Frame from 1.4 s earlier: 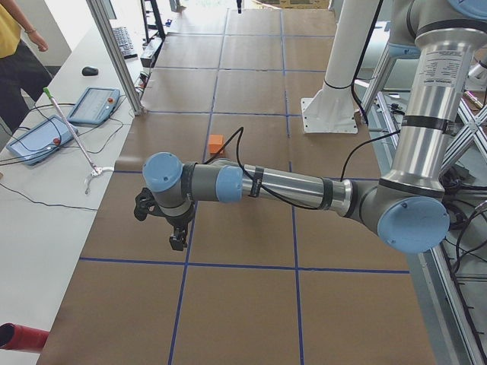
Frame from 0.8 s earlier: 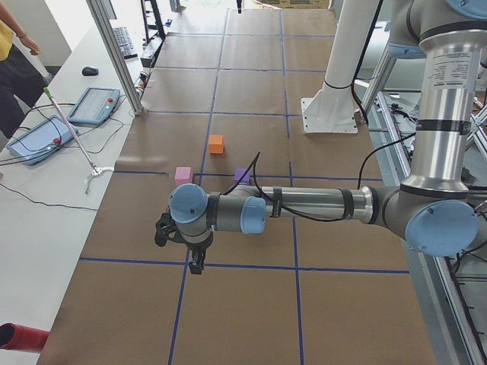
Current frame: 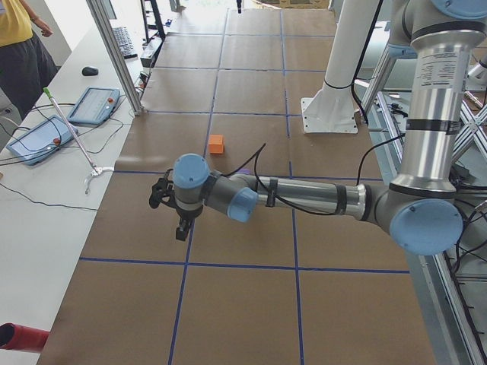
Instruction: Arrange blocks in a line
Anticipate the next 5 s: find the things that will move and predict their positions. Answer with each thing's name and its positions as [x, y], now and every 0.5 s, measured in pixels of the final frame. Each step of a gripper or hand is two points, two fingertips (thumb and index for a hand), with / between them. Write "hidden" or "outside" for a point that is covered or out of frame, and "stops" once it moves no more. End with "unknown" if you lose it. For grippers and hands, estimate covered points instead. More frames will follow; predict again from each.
orange block: [216, 144] [216, 144] [216, 144] [216, 144] [216, 144] [216, 144] [213, 145] [208, 149] [208, 166] [209, 175] [210, 176]
left gripper: [180, 240]/[184, 233] [191, 195]/[194, 189] [202, 149]/[204, 145] [212, 146]/[213, 140] [216, 148]/[217, 142] [217, 149]/[218, 142] [214, 152]/[215, 144] [209, 158]/[210, 150] [209, 176]/[209, 167] [210, 185]/[210, 176] [212, 186]/[213, 177]
human hand on the left: outside outside [60, 57]/[65, 62] [81, 64]/[88, 67] [89, 66]/[96, 69] stops
human hand on the right: [43, 35]/[48, 36] [59, 37]/[65, 37] [75, 39]/[83, 38] [87, 45]/[95, 41] [91, 47]/[98, 43] stops

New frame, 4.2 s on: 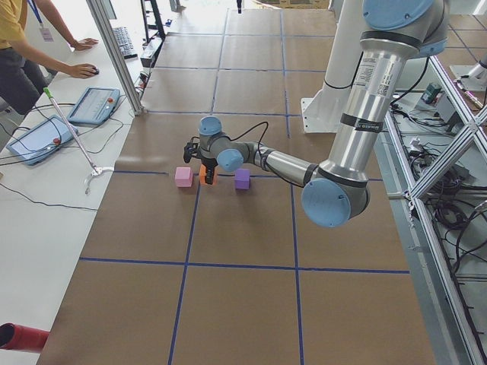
left gripper: [208, 184]/[209, 176] [211, 185]/[211, 176] [213, 187]/[214, 177] [211, 188]/[213, 178] [200, 188]/[202, 180] [188, 188]/[191, 181] [174, 204]/[178, 197] [161, 262]/[165, 255] [171, 286]/[174, 279] [175, 282]/[178, 275] [178, 280]/[180, 272]

